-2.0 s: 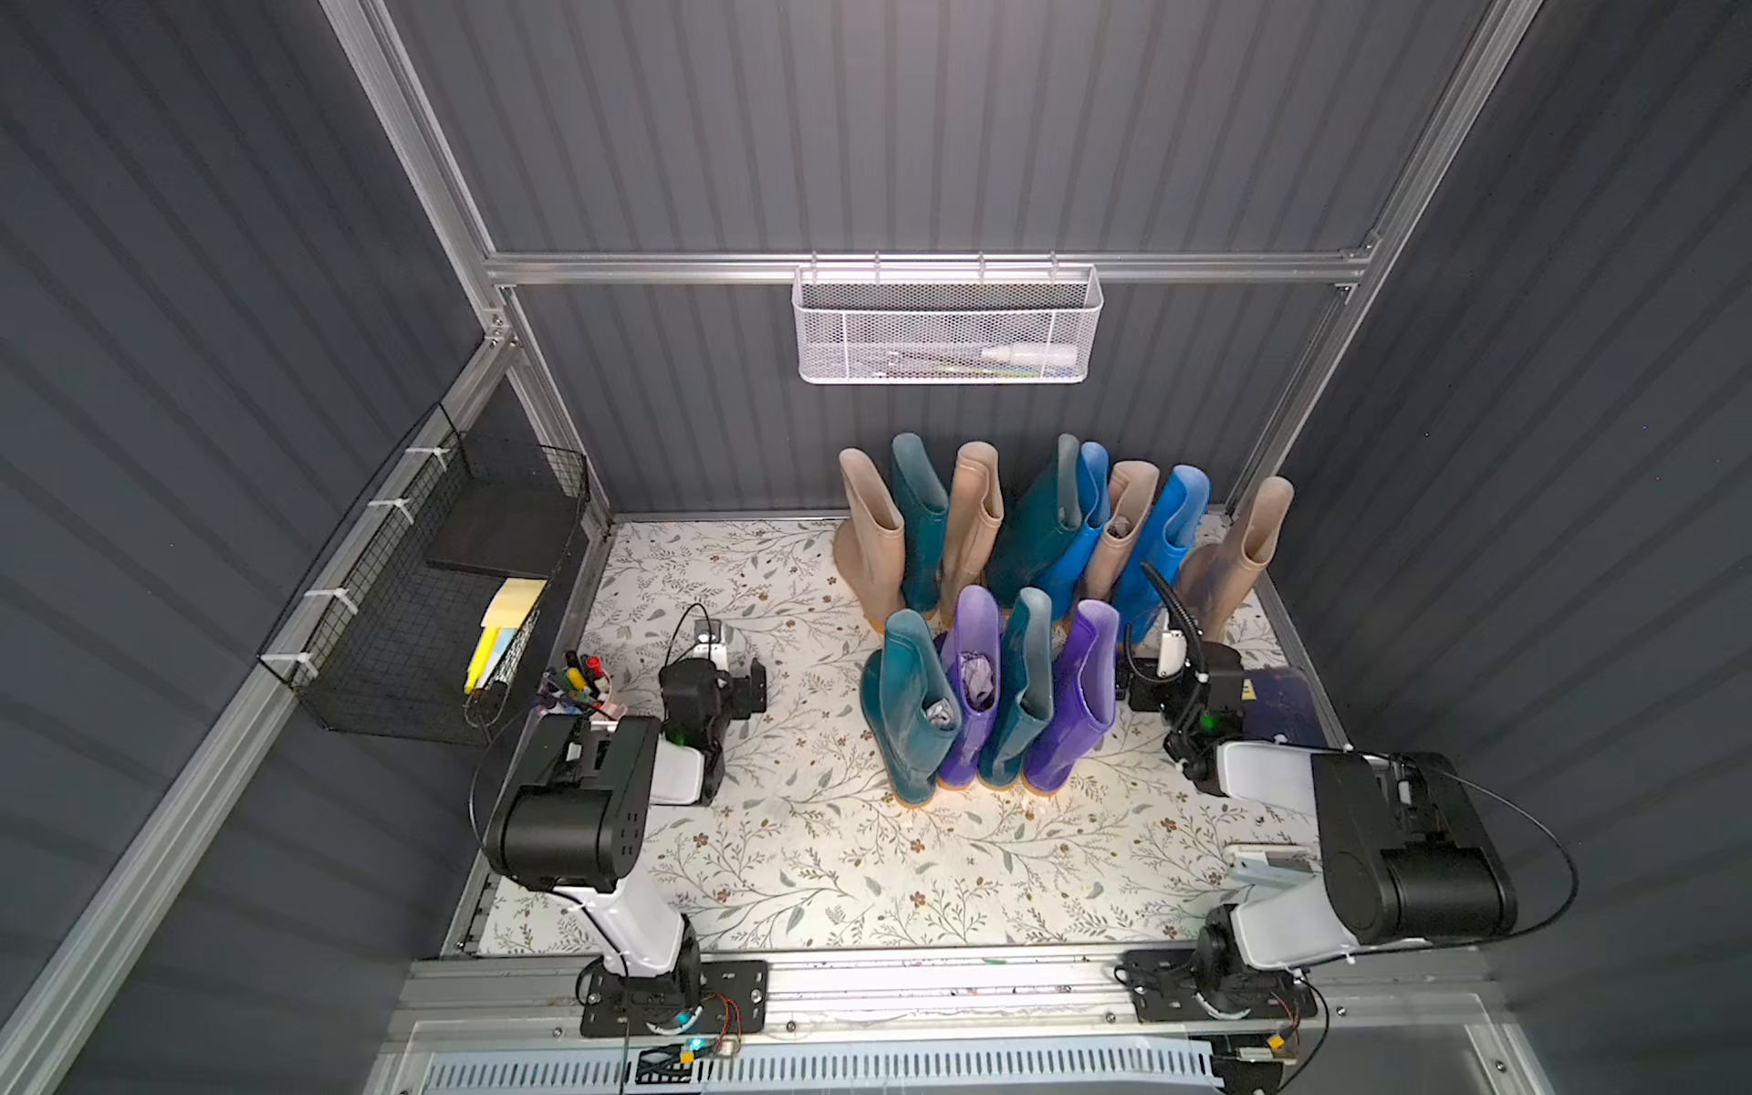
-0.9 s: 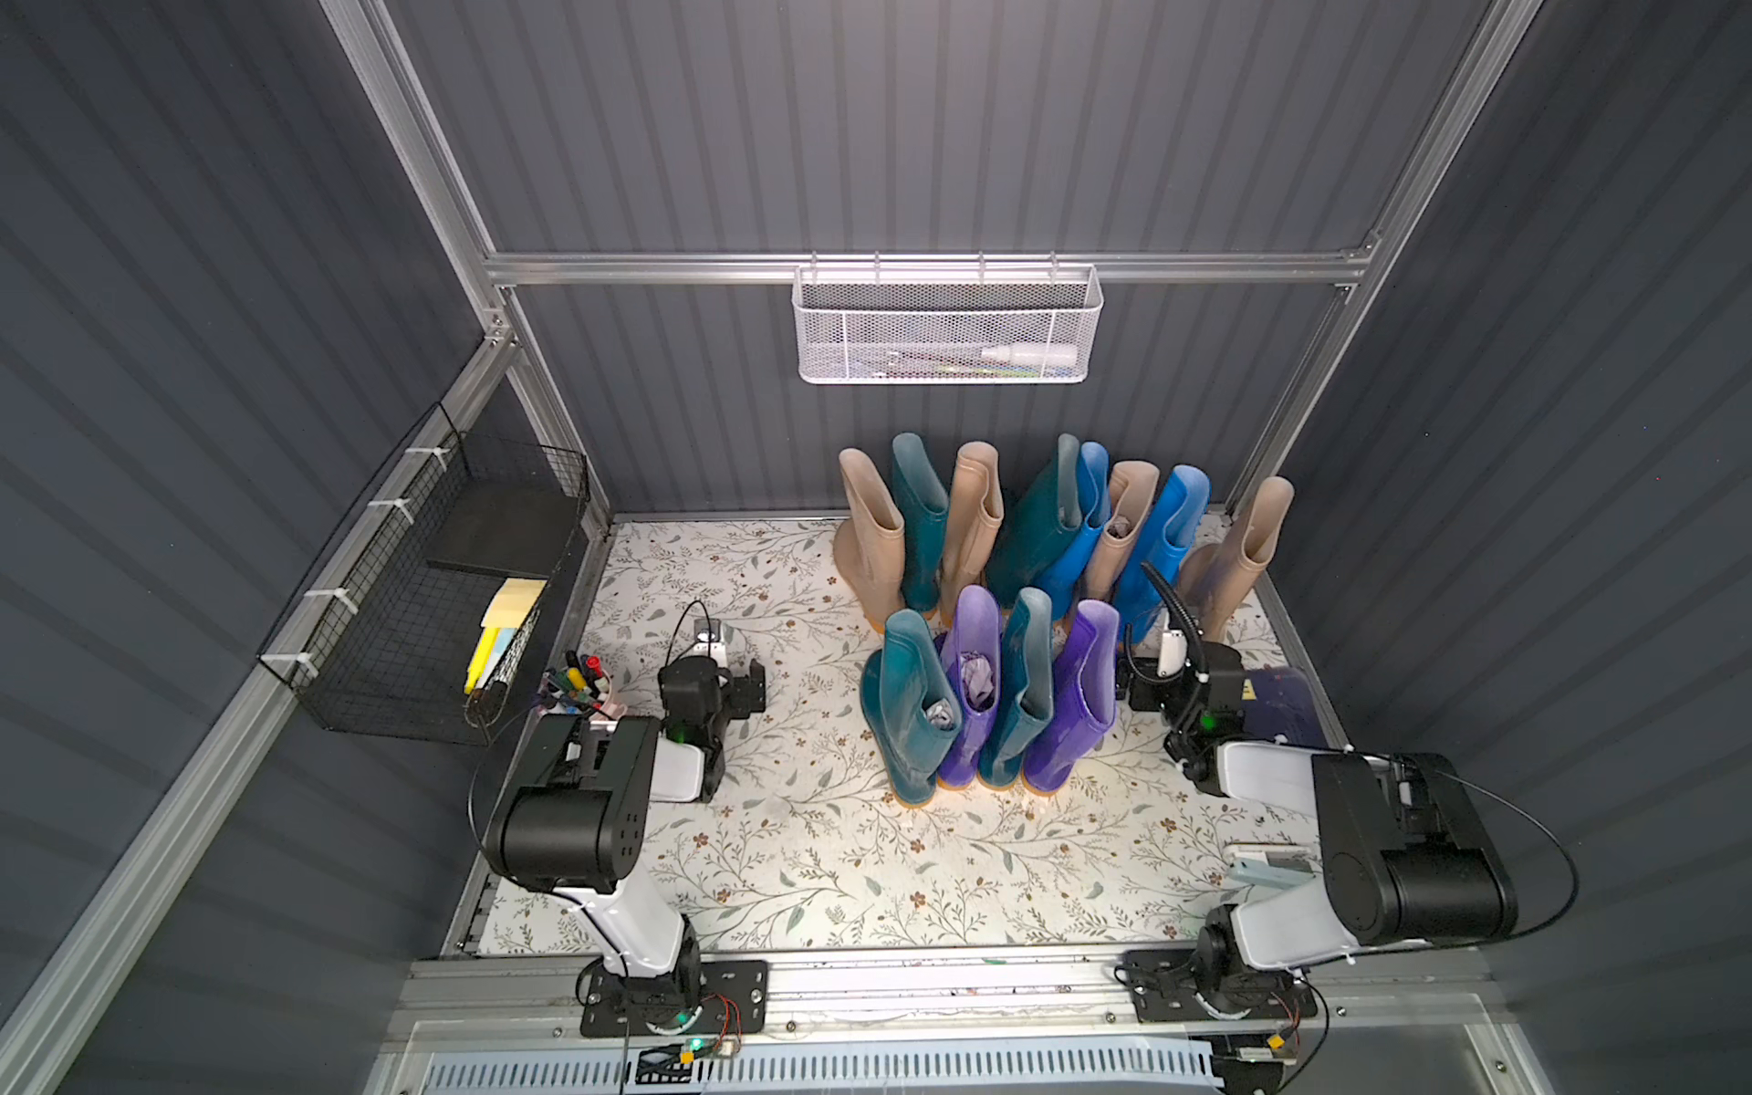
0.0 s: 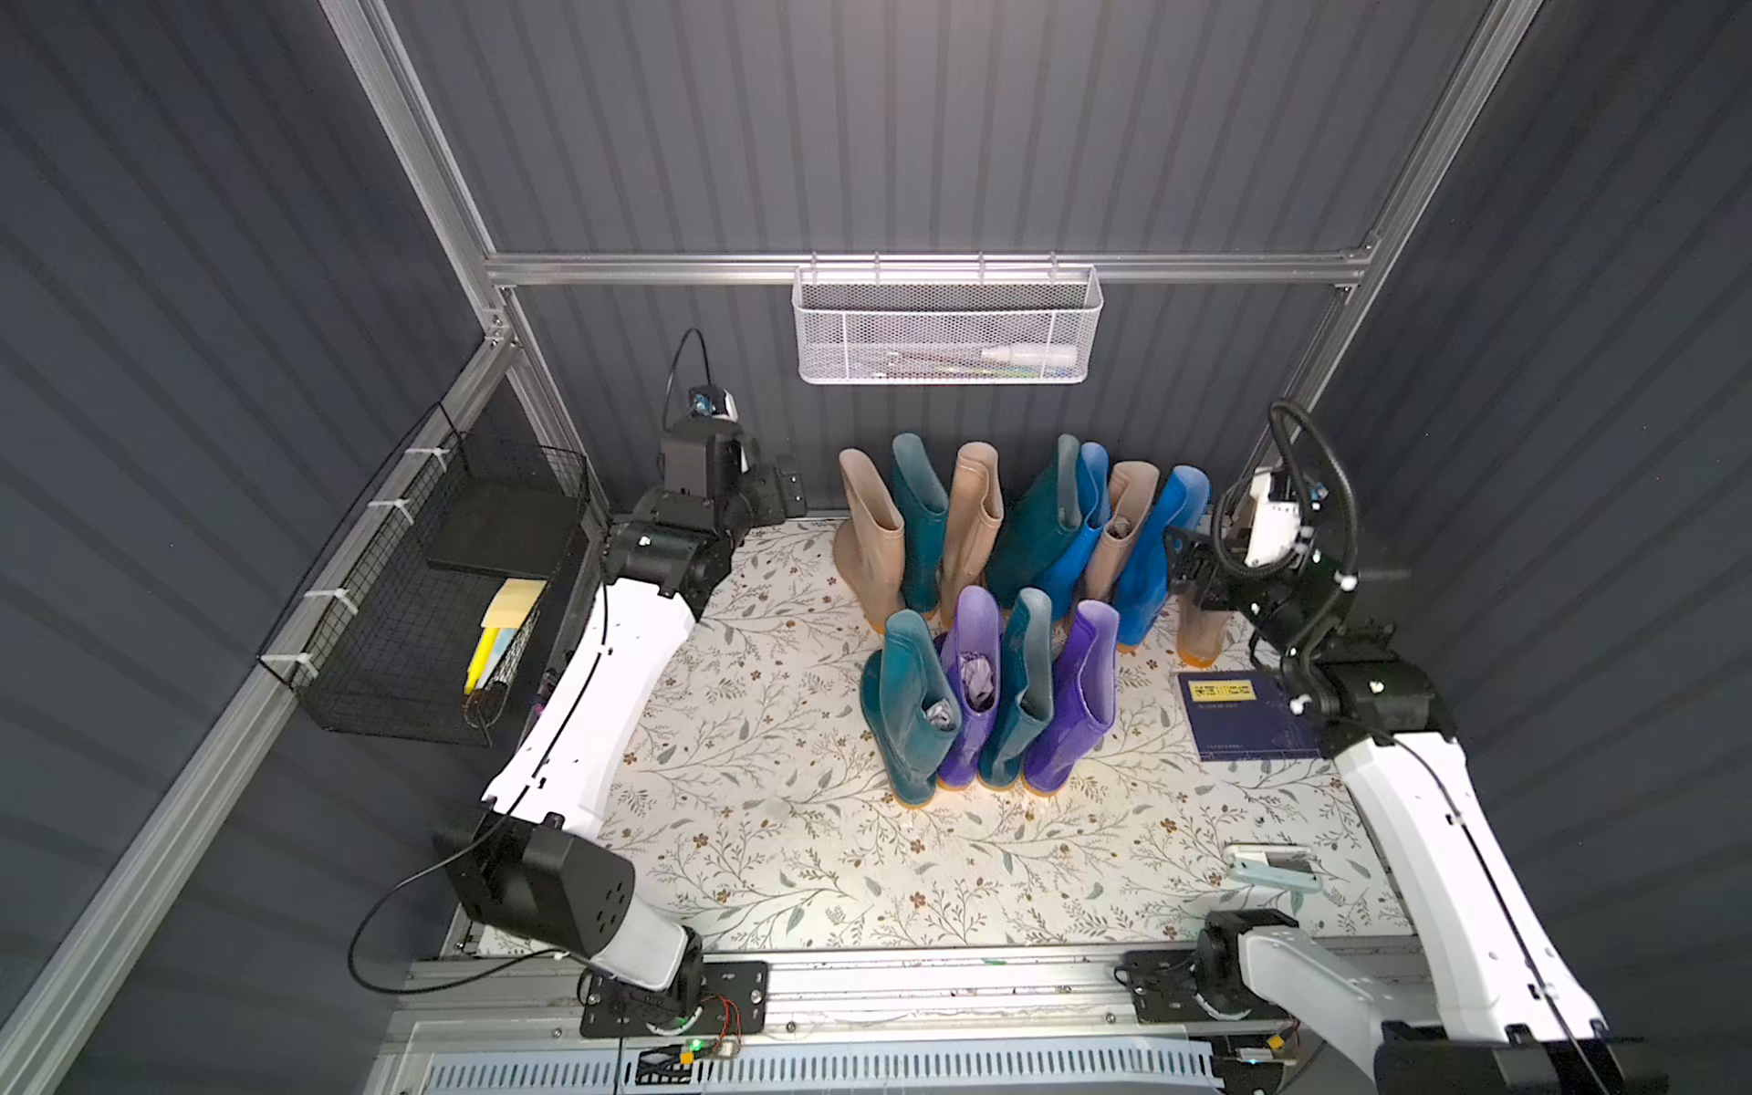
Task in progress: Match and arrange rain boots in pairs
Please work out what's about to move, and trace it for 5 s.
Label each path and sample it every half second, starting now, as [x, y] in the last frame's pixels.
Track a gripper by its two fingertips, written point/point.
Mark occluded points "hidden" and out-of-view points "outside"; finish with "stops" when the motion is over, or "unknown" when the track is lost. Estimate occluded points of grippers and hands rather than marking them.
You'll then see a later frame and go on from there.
beige rain boot: [868, 542] [868, 542] [868, 542] [868, 542] [863, 542] [783, 542] [738, 546] [704, 551] [666, 552] [638, 553] [650, 553]
robot's left gripper: [715, 480]/[791, 470] [798, 486]/[867, 470] [833, 515]/[896, 499] [864, 509]/[882, 504] [863, 495]/[865, 495] [786, 484]/[788, 484] [715, 492]/[717, 492] [673, 490]/[675, 490] [621, 498]/[624, 498] stops
robot's right gripper: [1167, 533]/[1238, 535] [1099, 549]/[1151, 550] [1102, 567]/[1154, 569] [1101, 575]/[1152, 576] [1099, 578]/[1151, 579] [1095, 574]/[1143, 575] [1092, 578]/[1138, 580] [1089, 586]/[1134, 589] stops

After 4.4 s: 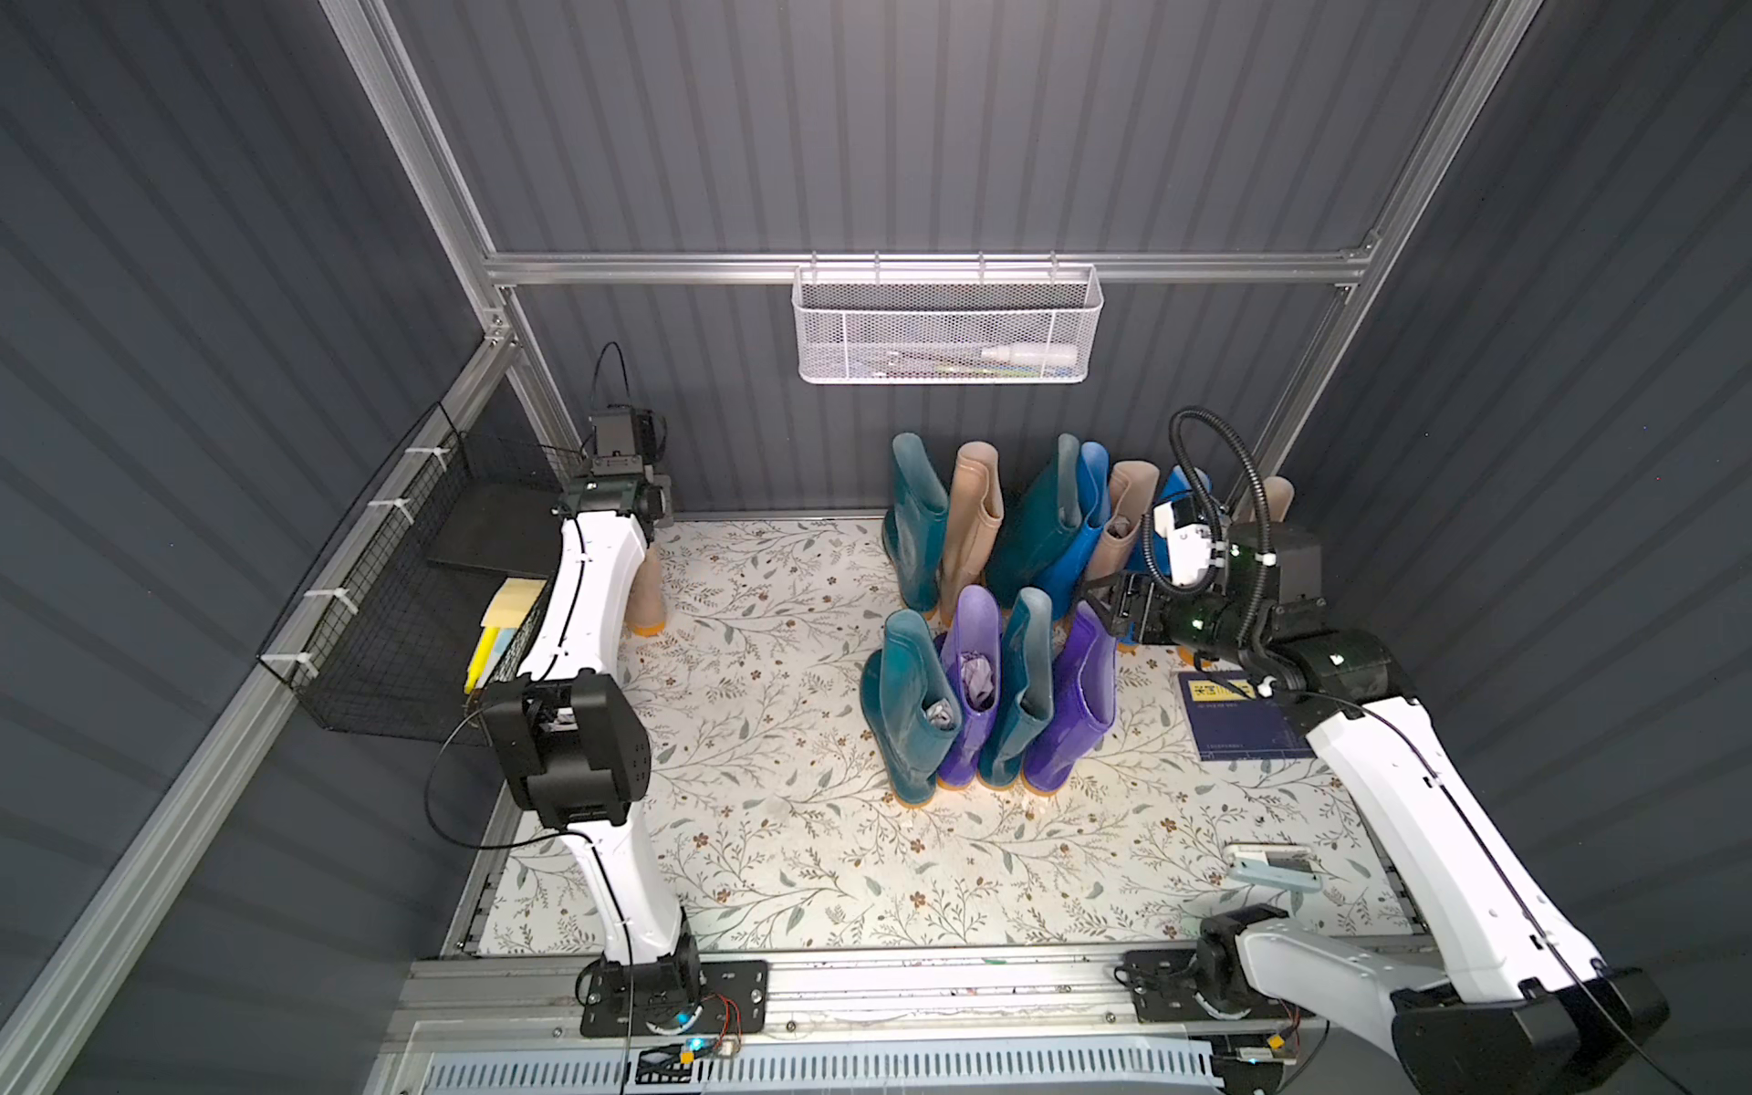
robot's left gripper: [616, 501]/[618, 501] [622, 493]/[624, 493] [623, 495]/[625, 495] [628, 492]/[630, 492] [630, 493]/[632, 492] [612, 478]/[639, 474] [605, 464]/[655, 455] [654, 428]/[709, 418] [814, 438]/[868, 435] [955, 482]/[1008, 486] [973, 499]/[1028, 506]
robot's right gripper: [1085, 589]/[1130, 592] [1086, 591]/[1130, 593] [1085, 592]/[1130, 595] [1085, 592]/[1130, 595] [1085, 592]/[1130, 595] [1083, 594]/[1129, 597] [1082, 594]/[1128, 597] [1076, 560]/[1120, 563] [1055, 520]/[1090, 524] [1082, 528]/[1118, 533] [1119, 546]/[1159, 552]

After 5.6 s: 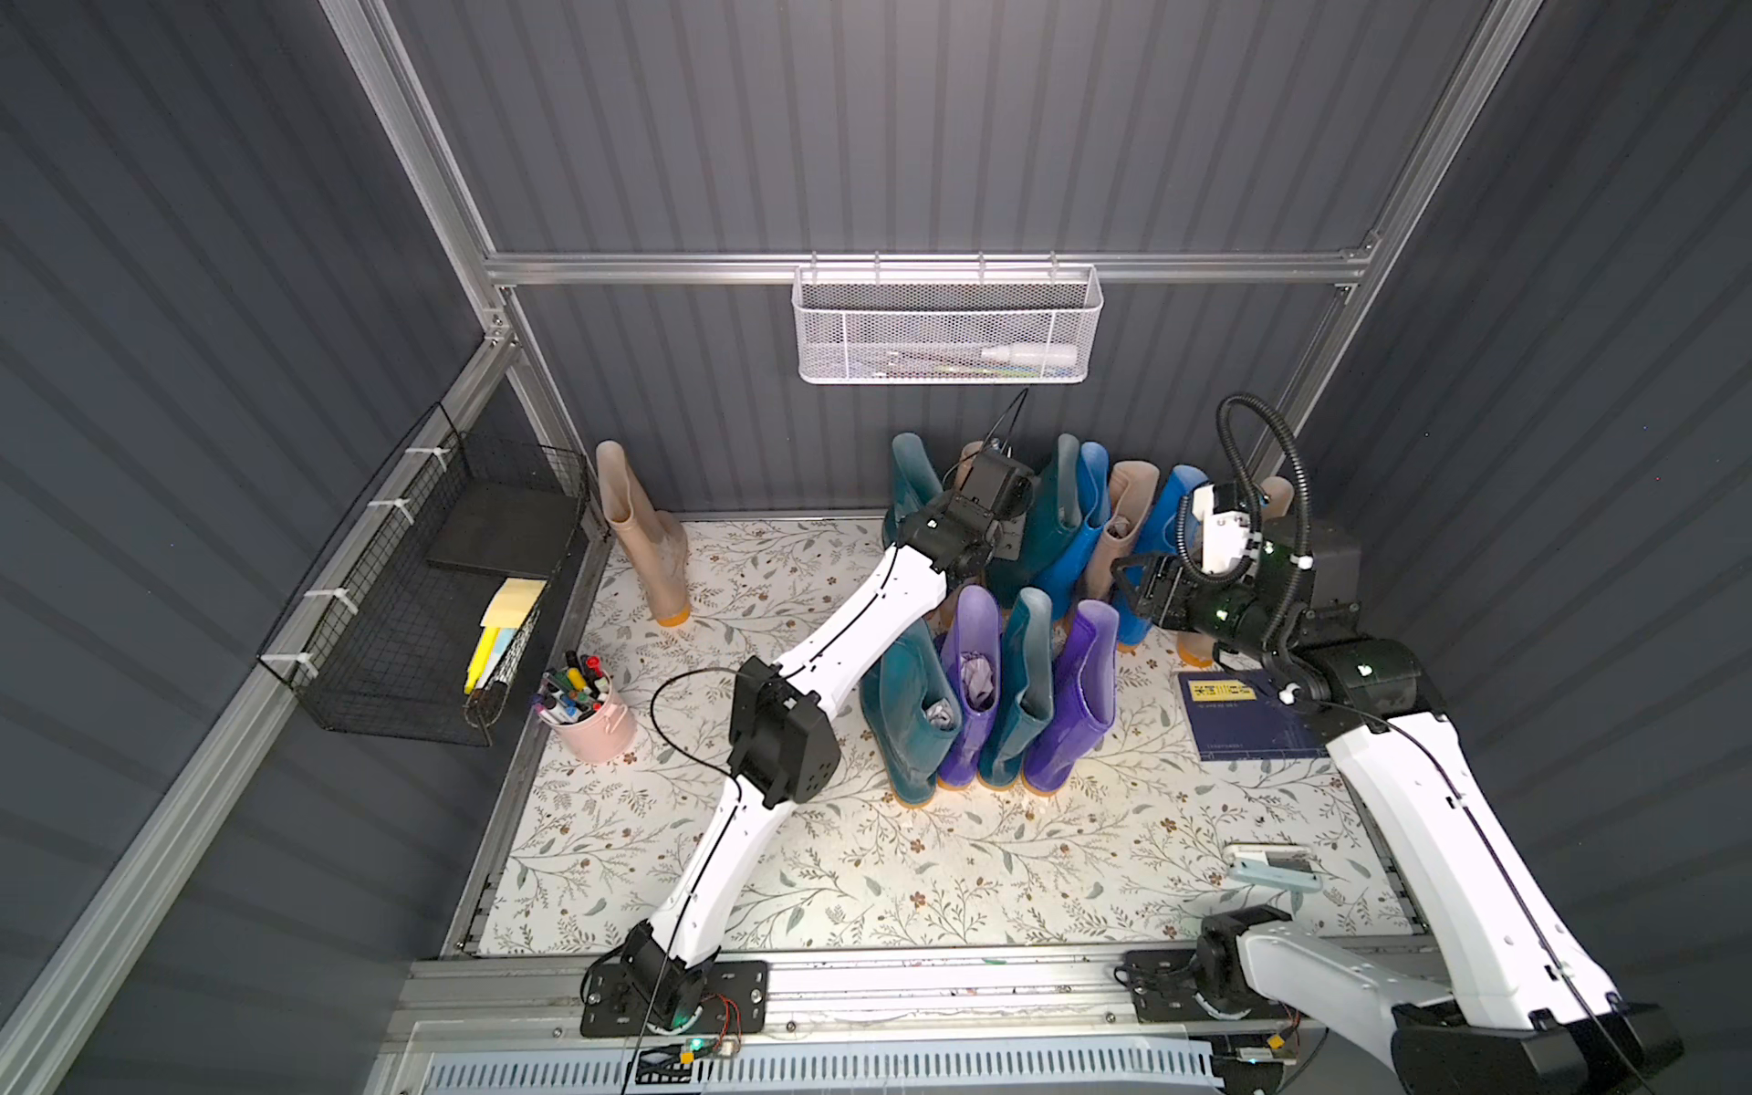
beige rain boot: [969, 531] [969, 531] [974, 525] [986, 496] [999, 463] [977, 411] [873, 435] [750, 493] [764, 537] [747, 540] [729, 541]
robot's left gripper: [989, 514]/[994, 515] [996, 508]/[999, 508] [1001, 483]/[1004, 483] [1024, 408]/[1026, 408] [1027, 377]/[1030, 378] [994, 313]/[997, 315] [885, 330]/[889, 331] [758, 404]/[761, 404] [734, 463]/[736, 463] [722, 484]/[724, 484] [709, 475]/[711, 475]
robot's right gripper: [1115, 565]/[1155, 571] [1113, 574]/[1153, 581] [1111, 578]/[1150, 586] [1104, 583]/[1142, 591] [1103, 583]/[1141, 590] [1103, 583]/[1141, 590] [1100, 584]/[1137, 592] [1098, 594]/[1134, 602] stops

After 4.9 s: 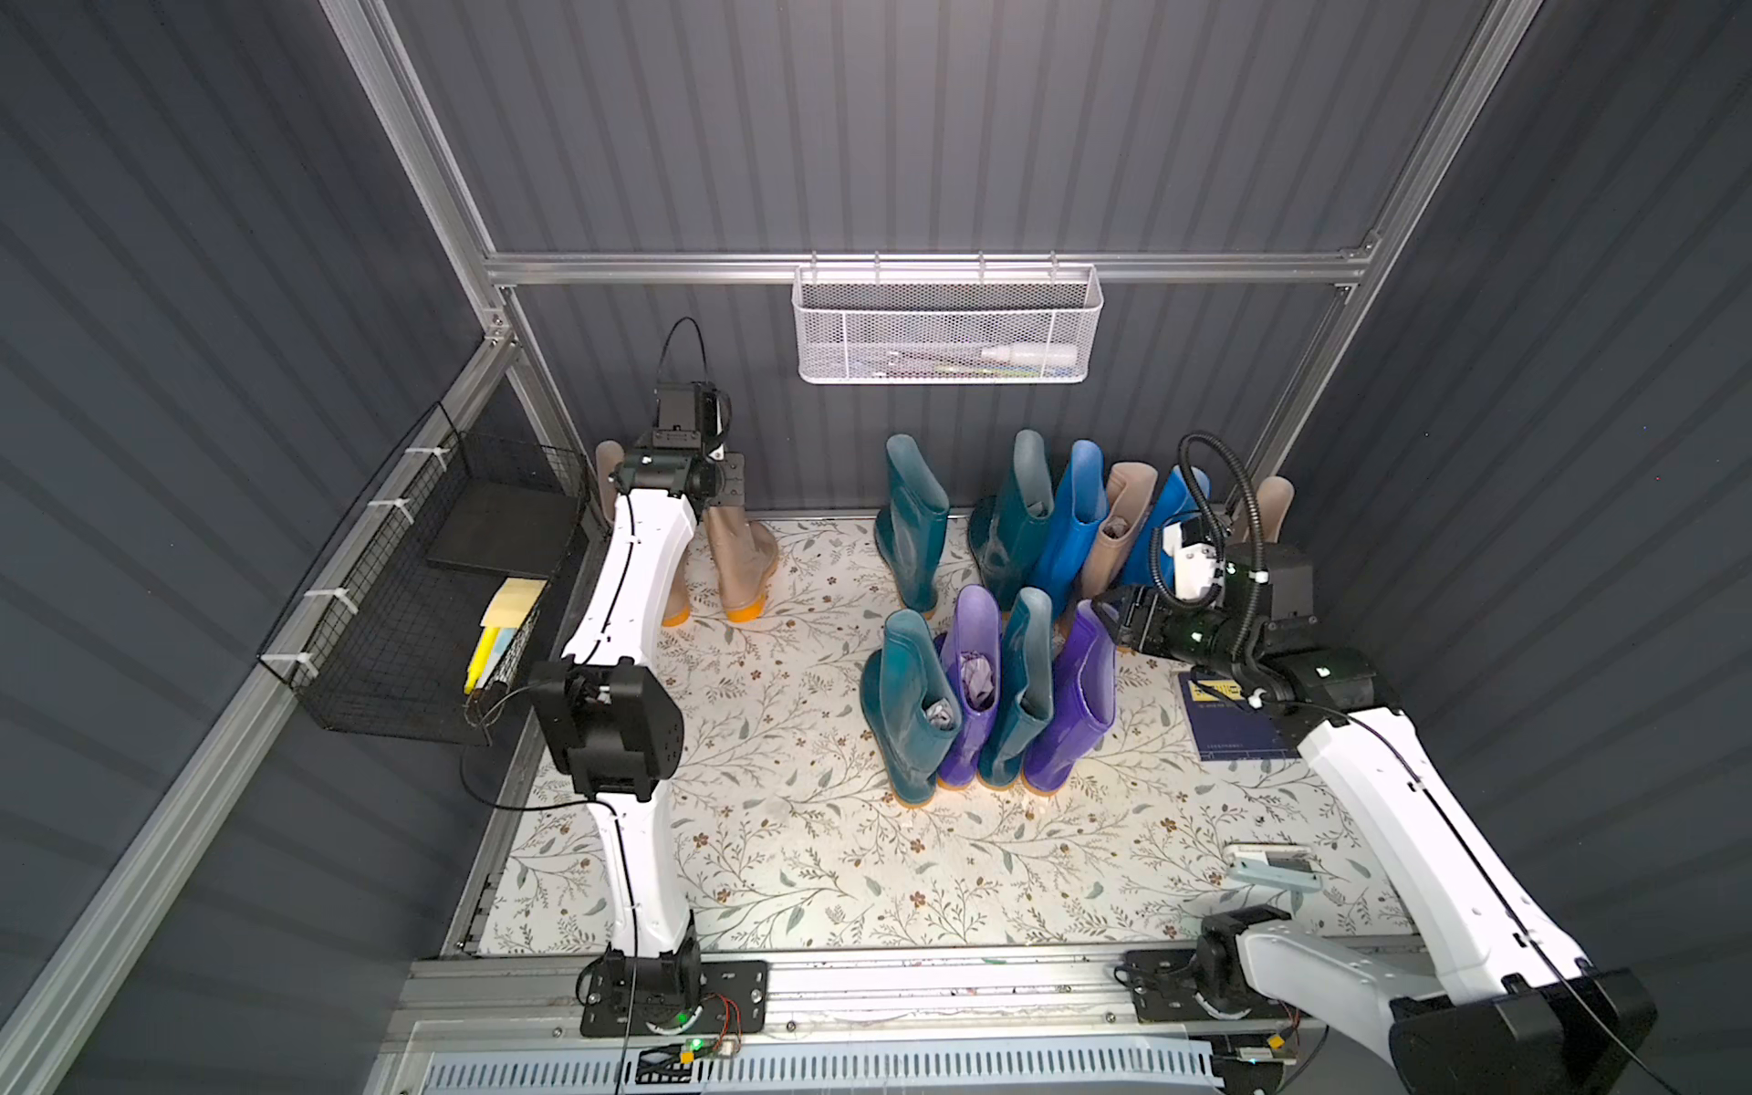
beige rain boot: [734, 542] [711, 537] [705, 543] [704, 551] stops
robot's left gripper: [709, 477]/[712, 478] [681, 464]/[683, 464] [675, 476]/[678, 477] [671, 493]/[674, 493] [671, 502]/[673, 502] [668, 497]/[691, 495] [653, 469]/[694, 463] [698, 456]/[747, 452] [761, 464]/[813, 457] [837, 461]/[895, 457] [888, 473]/[954, 473]
robot's right gripper: [1095, 602]/[1131, 610] [1095, 602]/[1131, 610] [1095, 603]/[1131, 610] [1095, 603]/[1131, 610] [1091, 604]/[1126, 612] [1091, 604]/[1126, 612] [1086, 604]/[1121, 613] [1083, 600]/[1122, 608] [1112, 606]/[1156, 612] [1130, 613]/[1176, 621] [1130, 621]/[1177, 630]

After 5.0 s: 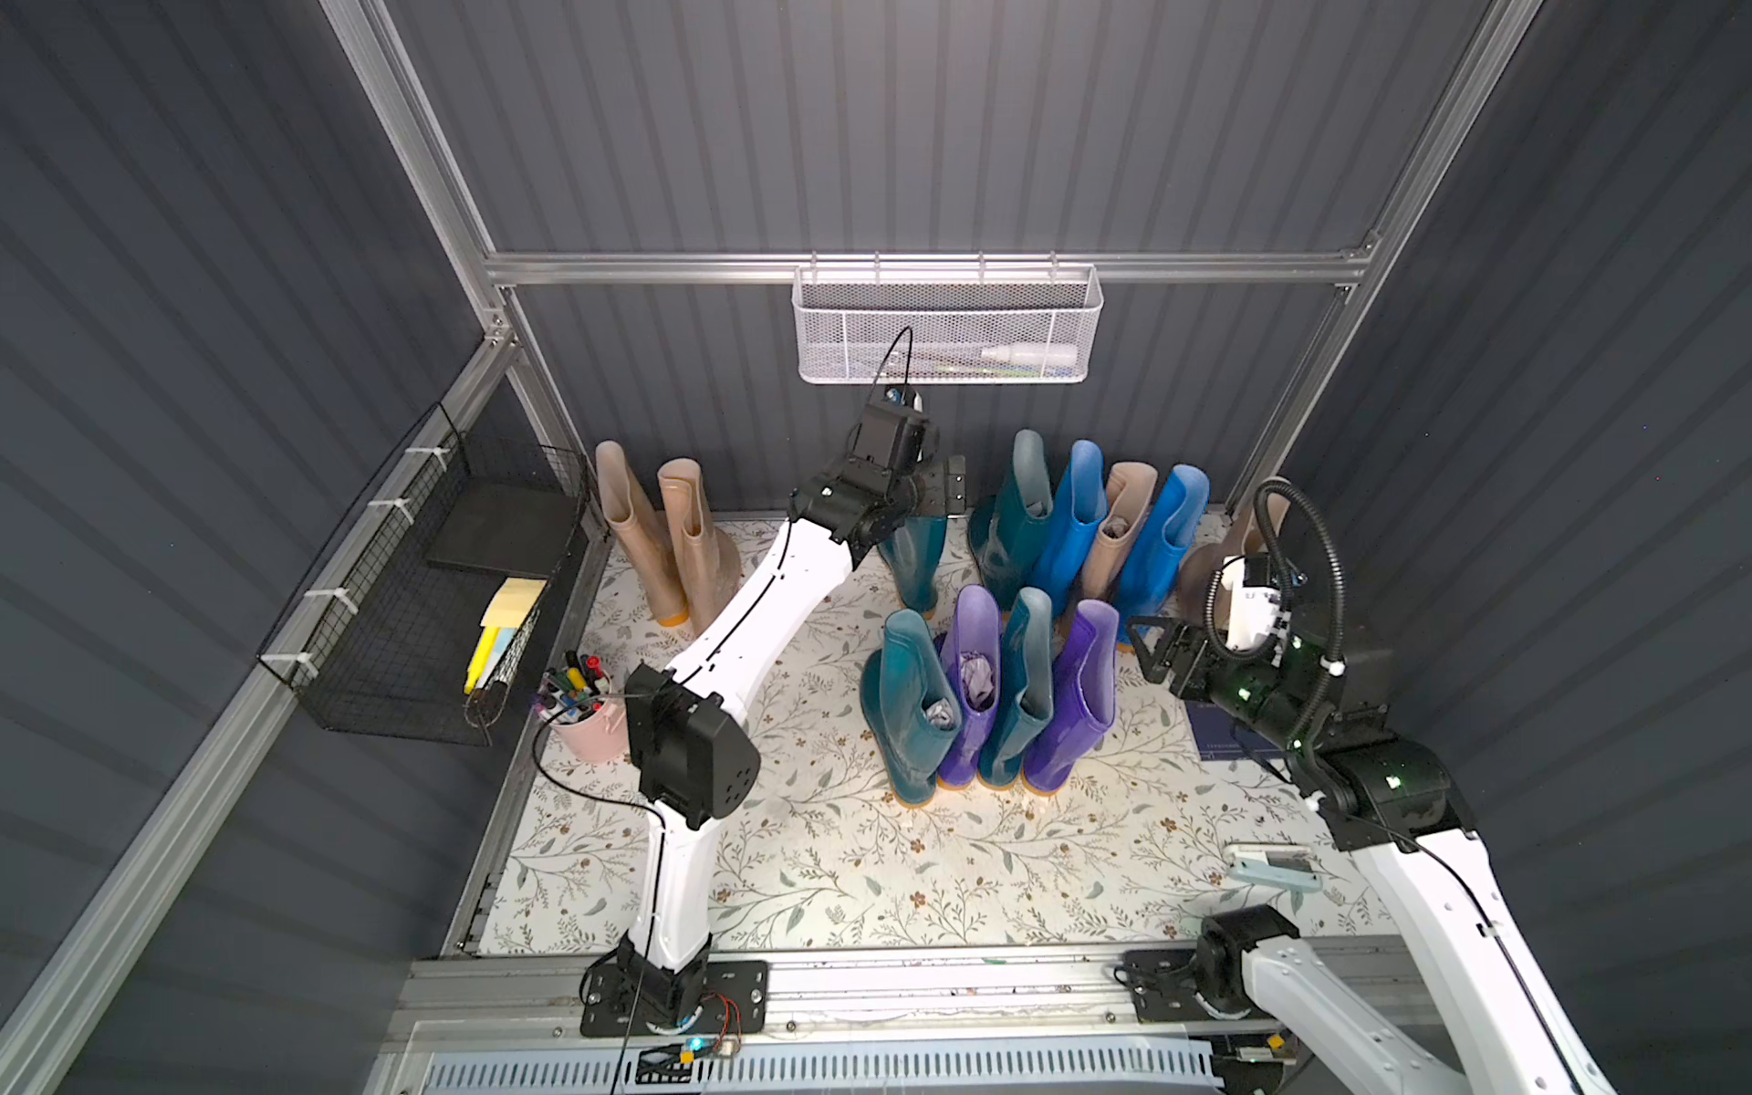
dark teal rain boot: [914, 523] [914, 523] [914, 524] [914, 528] [912, 526] [912, 526] [885, 526] [845, 533] [811, 538] [797, 542] [769, 548]
robot's left gripper: [888, 473]/[954, 473] [892, 481]/[959, 482] [905, 502]/[952, 503] [927, 497]/[930, 497] [919, 487]/[921, 487] [908, 484]/[910, 484] [879, 472]/[882, 472] [833, 479]/[836, 479] [799, 487]/[802, 487] [775, 494]/[778, 494] [745, 497]/[748, 497]

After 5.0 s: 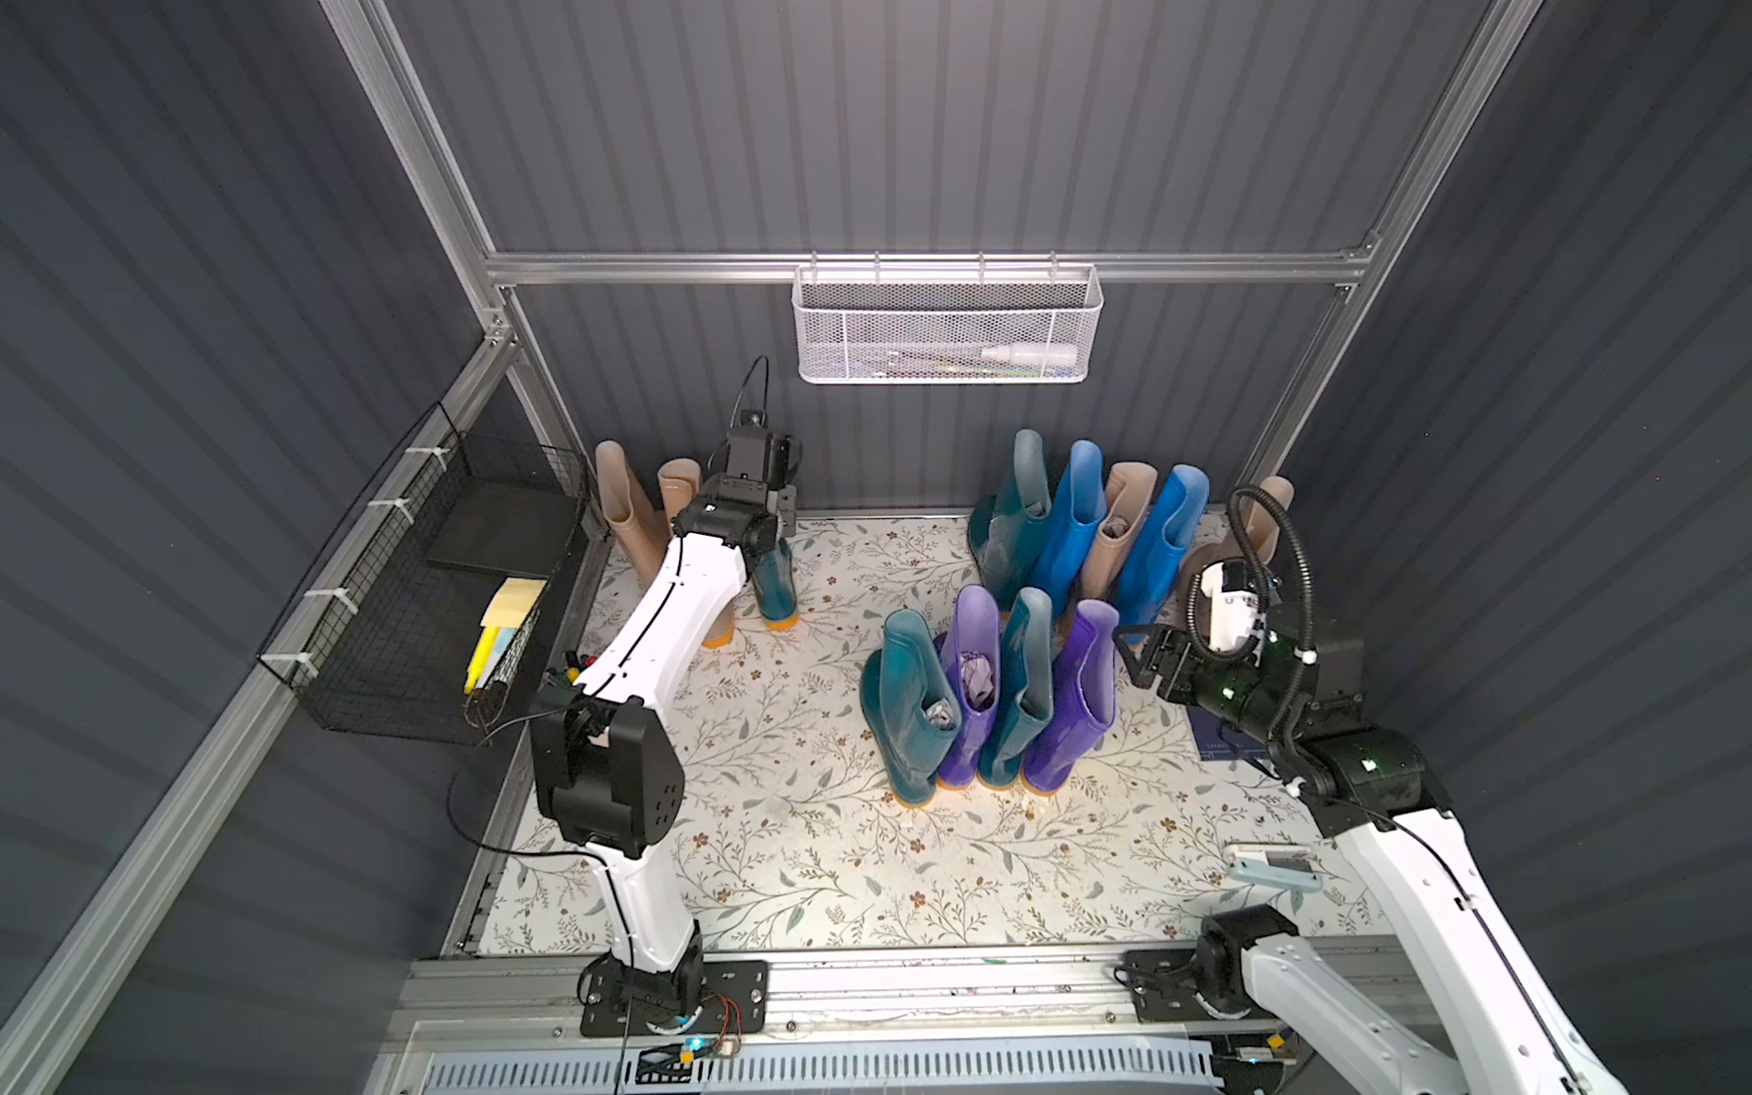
dark teal rain boot: [1013, 520] [1013, 520] [1013, 520] [1013, 520] [1013, 520] [1013, 520] [1013, 520] [1007, 522] [1001, 524] [977, 531] [921, 542]
robot's left gripper: [747, 497]/[749, 497] [741, 506]/[743, 506] [722, 486]/[762, 485] [731, 478]/[779, 474] [768, 534]/[821, 532] [744, 546]/[806, 546] [726, 555]/[792, 557] [724, 559]/[792, 562] [719, 562]/[788, 567] [716, 561]/[785, 566] [713, 575]/[782, 580]
robot's right gripper: [1117, 632]/[1162, 642] [1114, 632]/[1159, 642] [1109, 568]/[1158, 573] [1042, 482]/[1095, 481] [1011, 470]/[1064, 466] [1004, 480]/[1052, 476] [1002, 492]/[1042, 488] [1009, 491]/[1023, 490] [1005, 489]/[1007, 488] [978, 488]/[979, 487] [933, 493]/[934, 493]

